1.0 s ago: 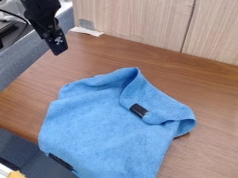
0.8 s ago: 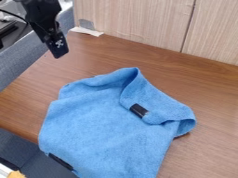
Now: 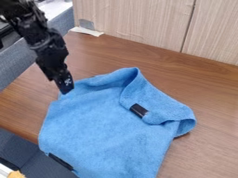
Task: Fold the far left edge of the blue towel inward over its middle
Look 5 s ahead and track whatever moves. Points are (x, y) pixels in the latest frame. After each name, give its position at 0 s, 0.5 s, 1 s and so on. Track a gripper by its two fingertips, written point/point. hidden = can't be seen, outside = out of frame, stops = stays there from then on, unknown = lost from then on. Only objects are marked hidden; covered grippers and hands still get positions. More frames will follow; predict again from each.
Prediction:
black robot gripper: (68, 91)/(53, 80) (68, 97)/(56, 88) (63, 95)/(61, 93) (83, 87)/(80, 85) (103, 80)/(100, 78) (119, 96)/(117, 94) (123, 122)/(121, 118) (123, 130)/(120, 124) (125, 129)/(117, 119) (127, 108)/(117, 97) (129, 90)/(117, 79)

